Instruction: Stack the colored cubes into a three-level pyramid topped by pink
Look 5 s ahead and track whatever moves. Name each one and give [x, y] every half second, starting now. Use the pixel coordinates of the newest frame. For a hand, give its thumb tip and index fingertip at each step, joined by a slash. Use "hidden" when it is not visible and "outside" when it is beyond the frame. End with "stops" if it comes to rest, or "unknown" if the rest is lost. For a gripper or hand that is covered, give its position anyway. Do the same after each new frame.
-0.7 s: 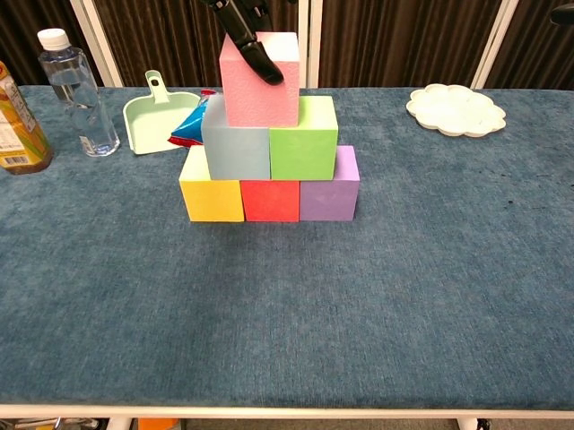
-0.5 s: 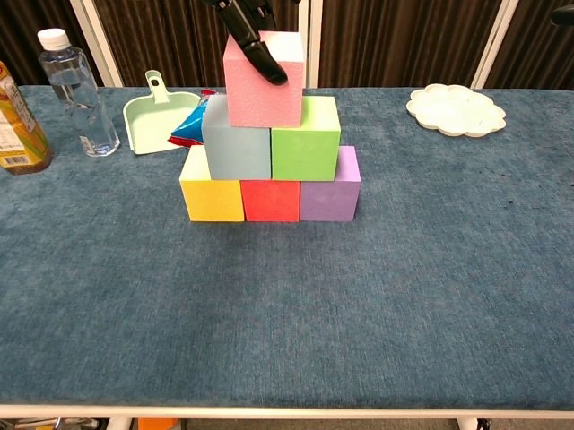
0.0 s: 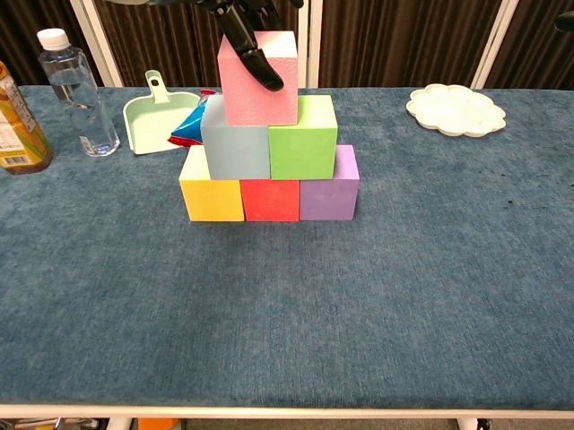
left hand: [279, 87]/[281, 30] [198, 37]/[207, 5] outside outside outside outside outside outside outside outside outside
right hand: [557, 23]/[556, 0] outside outside [382, 55]/[363, 0] [323, 70]/[301, 10] [288, 76]/[271, 19] [274, 73]/[266, 31] [276, 73]/[269, 35] [281, 73]/[273, 35] [281, 77]/[272, 28] [312, 70]/[295, 1]

